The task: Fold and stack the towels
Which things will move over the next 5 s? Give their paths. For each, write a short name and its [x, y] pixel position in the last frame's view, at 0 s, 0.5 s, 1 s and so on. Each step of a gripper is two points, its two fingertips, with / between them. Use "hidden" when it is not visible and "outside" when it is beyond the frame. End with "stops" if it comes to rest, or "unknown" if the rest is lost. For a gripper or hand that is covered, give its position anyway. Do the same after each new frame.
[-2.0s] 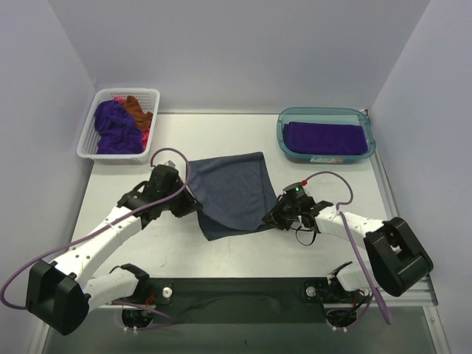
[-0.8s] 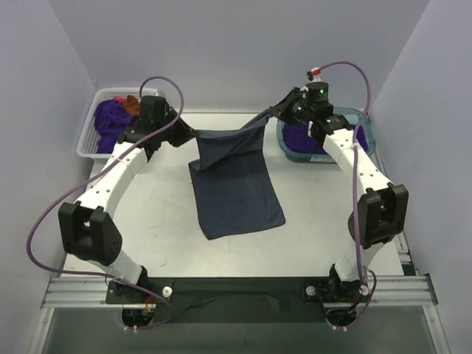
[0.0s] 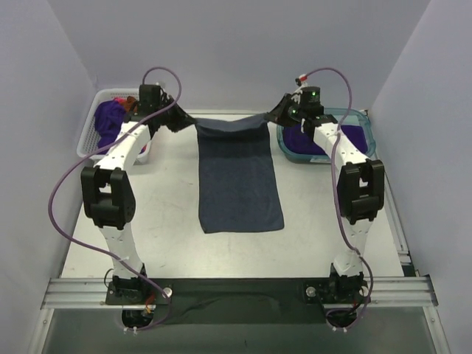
dark blue-grey towel: [238, 177] [239, 186] [239, 196] [238, 198] [239, 200] [239, 204] [238, 206] [239, 207] [240, 210] [237, 214] [237, 214]
robot's left gripper: [195, 120]/[195, 120] [192, 146]/[192, 146] [203, 216]/[203, 216] [201, 232]/[201, 232] [198, 208]/[198, 208] [196, 239]/[196, 239] [197, 244]/[197, 244] [197, 232]/[198, 232] [194, 239]/[195, 239] [192, 250]/[194, 249] [189, 247]/[197, 244]
robot's right gripper: [266, 115]/[266, 115] [274, 136]/[274, 136] [278, 209]/[278, 209] [279, 223]/[279, 223] [282, 199]/[282, 199] [283, 233]/[283, 233] [282, 235]/[282, 236] [284, 226]/[284, 227] [284, 233]/[285, 234] [283, 246]/[285, 248] [276, 242]/[283, 245]

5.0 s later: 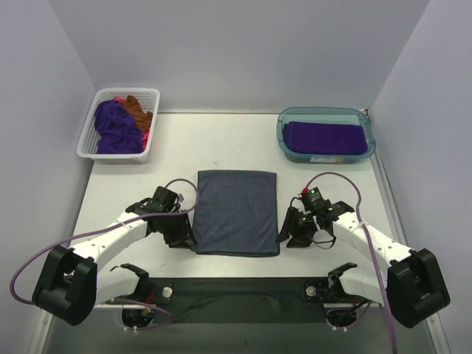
robot's left gripper: [189, 247]/[197, 244] [188, 231]/[196, 228] [190, 231]/[198, 228] [204, 233]/[210, 232] [199, 253]/[205, 252] [193, 209]/[212, 206] [190, 176]/[205, 176] [190, 178]/[202, 179] [188, 177]/[200, 178] [186, 171]/[200, 173] [192, 175]/[205, 176]
robot's right gripper: [276, 242]/[283, 245] [260, 235]/[264, 236] [266, 256]/[269, 256] [271, 255]/[274, 256] [272, 257]/[275, 258] [267, 212]/[277, 212] [271, 168]/[280, 166] [269, 172]/[277, 170] [270, 179]/[275, 177] stops

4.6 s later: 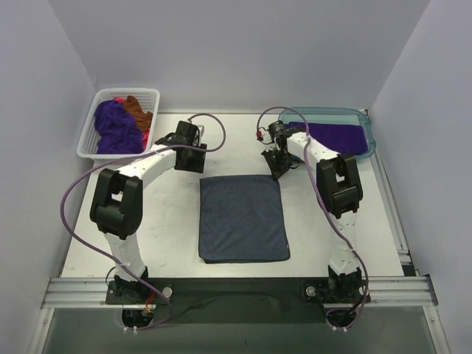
dark blue-grey towel: [243, 220] [241, 219] [240, 218] [238, 217] [238, 217] [238, 217] [238, 217] [237, 216] [237, 213] [237, 201] [237, 198]
robot's left gripper: [187, 170]/[202, 171] [193, 177]/[205, 179] [195, 179]/[206, 181] [201, 178]/[202, 178] [191, 175]/[203, 178] [194, 168]/[204, 171] [199, 171]/[206, 174] [200, 173]/[204, 174] [201, 173]/[202, 173] [193, 162]/[193, 162] [190, 153]/[191, 153]
robot's right gripper: [273, 178]/[273, 178] [273, 178]/[273, 178] [273, 178]/[273, 178] [273, 178]/[273, 178] [273, 178]/[273, 178] [273, 178]/[273, 178] [273, 178]/[273, 178] [273, 178]/[273, 178] [274, 177]/[274, 177] [272, 157]/[272, 157] [273, 154]/[273, 154]

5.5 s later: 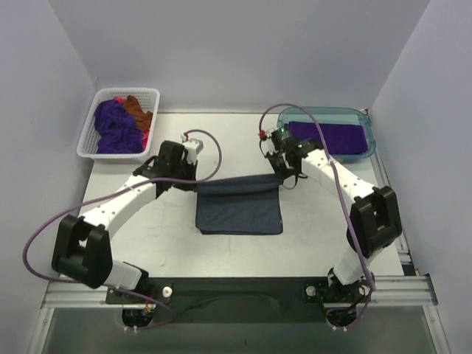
dark blue-grey towel: [239, 206] [239, 213] [239, 214] [239, 214] [239, 215] [241, 217] [243, 219] [243, 220] [243, 221] [243, 218] [240, 213]
robot's left gripper: [195, 184]/[196, 185] [191, 205]/[191, 205] [191, 217]/[192, 217] [191, 220]/[192, 220] [194, 218]/[194, 218] [193, 233]/[202, 233] [200, 215]/[212, 214] [203, 248]/[209, 248] [204, 220]/[221, 220] [210, 203]/[221, 199] [205, 191]/[216, 187]
robot's right gripper: [278, 175]/[279, 175] [282, 203]/[282, 203] [279, 217]/[279, 217] [279, 218]/[279, 218] [281, 214]/[281, 214] [280, 218]/[284, 217] [270, 208]/[277, 207] [274, 237]/[279, 238] [265, 206]/[275, 209] [255, 189]/[266, 193] [265, 185]/[275, 190]

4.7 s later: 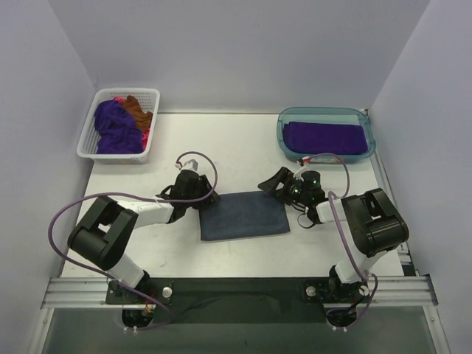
dark blue-grey towel: [244, 216] [236, 211] [235, 211] [223, 209] [223, 209] [223, 209] [223, 209] [220, 208] [220, 208] [224, 208] [228, 209]
robot's left gripper: [209, 200]/[218, 196] [203, 186]/[215, 182] [200, 224]/[209, 221] [181, 214]/[194, 208] [225, 196]/[249, 202] [253, 220]/[269, 232] [255, 227]/[258, 230] [248, 227]/[250, 228] [252, 225]/[253, 226] [251, 220]/[253, 221] [258, 221]/[259, 221]
robot's right gripper: [261, 188]/[271, 193] [264, 181]/[274, 184] [265, 222]/[271, 226] [264, 213]/[274, 217] [295, 202]/[318, 210] [310, 213]/[332, 223] [307, 215]/[329, 225] [287, 216]/[302, 228] [264, 209]/[274, 223] [252, 202]/[260, 219] [250, 203]/[255, 218]

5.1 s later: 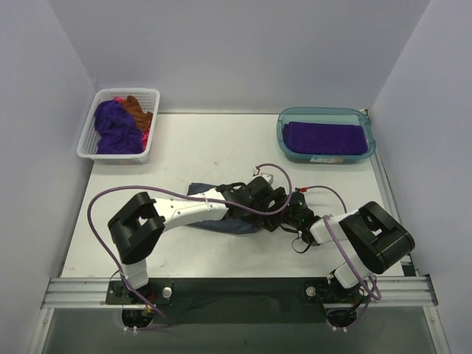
dark blue-grey towel: [229, 209] [231, 206] [237, 187] [256, 150] [283, 130] [295, 127] [307, 125] [315, 128] [322, 131] [324, 133] [325, 135]
robot's left gripper: [259, 220]/[260, 221] [249, 218]/[271, 223] [185, 182]/[208, 177] [156, 189]/[179, 182] [156, 192]/[177, 184] [158, 194]/[179, 186] [159, 195]/[180, 188] stops
robot's right gripper: [251, 205]/[255, 218] [260, 215]/[260, 215] [259, 176]/[260, 177] [273, 125]/[274, 125] [303, 119]/[303, 119] [323, 117]/[323, 118] [334, 113]/[335, 113] [345, 114]/[345, 114] [347, 119]/[348, 119] [351, 124]/[363, 126] [352, 131]/[374, 137]

